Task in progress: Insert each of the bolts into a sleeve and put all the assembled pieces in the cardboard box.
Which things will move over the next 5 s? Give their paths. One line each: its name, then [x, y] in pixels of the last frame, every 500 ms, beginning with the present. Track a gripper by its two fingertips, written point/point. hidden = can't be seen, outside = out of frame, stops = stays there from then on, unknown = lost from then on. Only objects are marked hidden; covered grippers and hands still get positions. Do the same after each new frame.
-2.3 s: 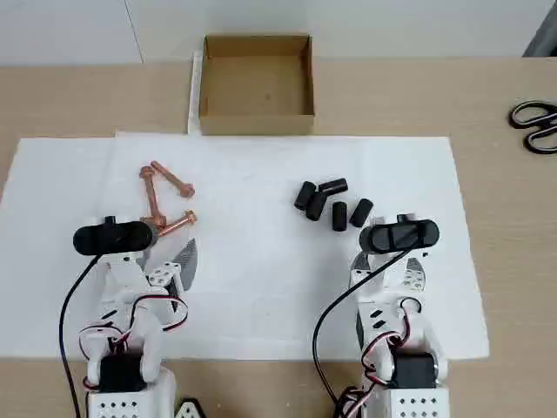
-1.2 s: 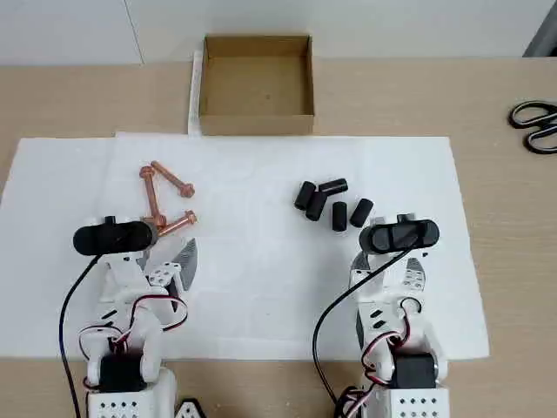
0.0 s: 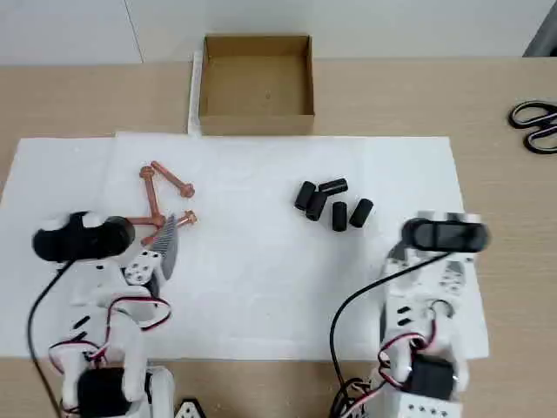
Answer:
left gripper: [124, 219]/[173, 214] [106, 187]/[158, 185] [116, 198]/[168, 199] [119, 202]/[173, 204] [119, 202]/[173, 205] [119, 202]/[173, 205] [122, 204]/[174, 209] [129, 205]/[178, 215] [143, 202]/[180, 226] [165, 209]/[192, 244] [172, 212]/[191, 237]
right gripper: [401, 237]/[411, 221] [397, 218]/[406, 201] [371, 217]/[380, 192] [353, 216]/[370, 193] [347, 215]/[374, 203] [349, 212]/[373, 210] [356, 203]/[373, 207] [362, 192]/[380, 196] stops

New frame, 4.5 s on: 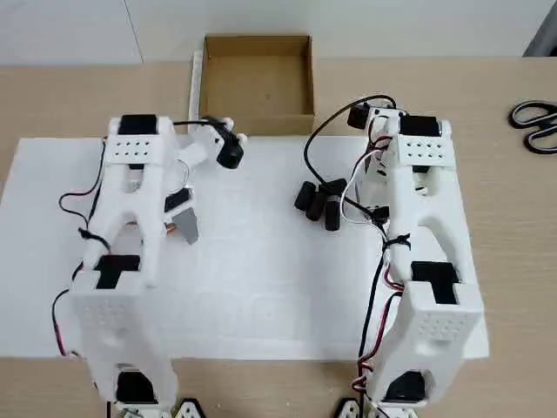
copper bolt: [170, 227] [171, 227] [172, 227] [172, 211] [172, 184] [171, 158] [227, 161] [282, 164] [285, 174] [288, 185] [292, 196]
black sleeve: hidden hidden hidden hidden hidden [336, 209] [323, 222] [311, 234] [310, 237] [308, 239] [307, 241]
left gripper: [165, 209]/[192, 244] [172, 212]/[191, 237] [178, 215]/[189, 230] [176, 201]/[187, 209] [169, 175]/[186, 178] [163, 150]/[185, 147] [218, 152]/[240, 151] [274, 154]/[294, 155] [277, 165]/[297, 166] [280, 176]/[299, 178] [283, 187]/[302, 189]
right gripper: [364, 191]/[381, 194] [364, 191]/[381, 194] [364, 191]/[381, 194] [355, 195]/[373, 196] [341, 201]/[359, 200] [326, 208]/[346, 204] [312, 223]/[333, 218] [298, 237]/[320, 232] [298, 240]/[319, 234] [297, 243]/[318, 237] [296, 246]/[317, 239]

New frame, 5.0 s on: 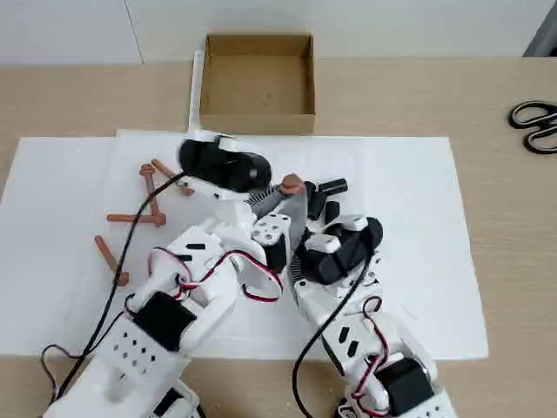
copper bolt: [292, 196] [294, 209] [295, 222] [308, 223] [324, 220] hidden hidden hidden hidden hidden hidden
black sleeve: [307, 241] [306, 242] [306, 244] [314, 240] [325, 235] hidden hidden hidden hidden hidden hidden
left gripper: [283, 187]/[302, 189] [285, 202]/[304, 206] [288, 217]/[305, 223] [241, 213]/[274, 218] [182, 204]/[235, 207] [119, 206]/[175, 198] [104, 215]/[161, 205] [104, 222]/[161, 214] [104, 224]/[161, 217] [105, 225]/[161, 219] [105, 226]/[162, 224]
right gripper: [296, 246]/[317, 239] [295, 246]/[316, 240] [295, 247]/[316, 241] [303, 242]/[324, 237] [314, 235]/[335, 231] [310, 115]/[329, 111] [288, 71]/[305, 68] [276, 79]/[294, 76] [278, 80]/[303, 76] [289, 94]/[319, 90] [305, 127]/[335, 124]

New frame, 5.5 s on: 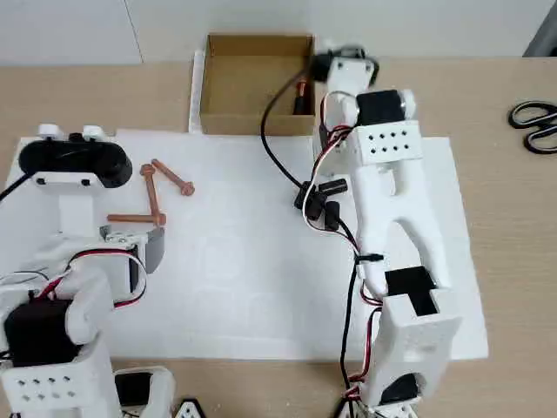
left gripper: [105, 228]/[163, 228] [106, 231]/[164, 232] [107, 234]/[165, 235] [109, 236]/[166, 237] [109, 236]/[166, 237] [109, 236]/[166, 237] [109, 236]/[166, 237] [109, 236]/[166, 237] [109, 236]/[166, 237] [110, 238]/[167, 240] [111, 239]/[167, 243]
right gripper: [320, 159]/[352, 158] [318, 185]/[350, 181] [316, 208]/[348, 201] [319, 213]/[348, 208] [323, 212]/[350, 207] [321, 207]/[350, 202] [322, 211]/[348, 207] [323, 216]/[347, 211] stops

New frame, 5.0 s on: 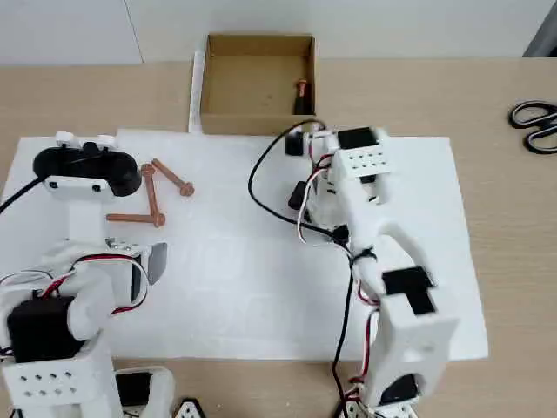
copper bolt: [151, 192] [151, 192] [151, 192] [151, 192] [151, 192] [150, 191] [144, 187] [138, 162] [124, 154] [155, 152] [199, 156]
black sleeve: hidden hidden hidden hidden hidden hidden hidden hidden hidden [359, 204] [311, 225]
left gripper: [111, 239]/[167, 243] [94, 229]/[147, 233] [98, 216]/[145, 220] [119, 196]/[163, 200] [133, 184]/[170, 187] [139, 180]/[163, 180] [137, 179]/[153, 177] [130, 149]/[144, 147] [114, 138]/[131, 135] [144, 145]/[168, 144] [191, 151]/[210, 149]
right gripper: [327, 218]/[346, 214] [340, 212]/[358, 209] [339, 212]/[357, 209] [331, 215]/[349, 212] [331, 215]/[349, 212] [331, 216]/[349, 213] [331, 217]/[349, 213] [331, 217]/[349, 213] [329, 192]/[349, 187] [346, 212]/[369, 206] [299, 229]/[321, 222]

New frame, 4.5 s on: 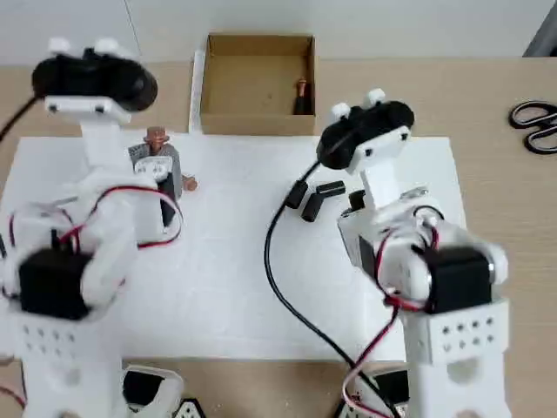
copper bolt: [155, 152] [199, 156] [242, 168] [276, 178] [277, 179] [283, 190] [288, 203] [290, 218] [292, 233] [312, 226] [303, 70]
black sleeve: [359, 204] [311, 225] [301, 235] [294, 244] [292, 246] [294, 248] [296, 249] [295, 249] [294, 249] [313, 237] [304, 80]
left gripper: [144, 145]/[168, 144] [191, 151]/[210, 149] [233, 165]/[252, 164] [267, 176]/[286, 176] [268, 175]/[287, 177] [274, 187]/[293, 189] [275, 197]/[296, 201] [255, 198]/[290, 212] [236, 198]/[284, 224] [148, 177]/[208, 191] [127, 189]/[191, 200]
right gripper: [346, 212]/[369, 206] [299, 229]/[321, 222] [288, 239]/[311, 232] [281, 247]/[304, 241] [279, 250]/[302, 243] [281, 252]/[304, 245] [282, 252]/[305, 245] [281, 251]/[304, 245] [280, 250]/[304, 244] [299, 236]/[323, 232] [291, 79]/[314, 76]

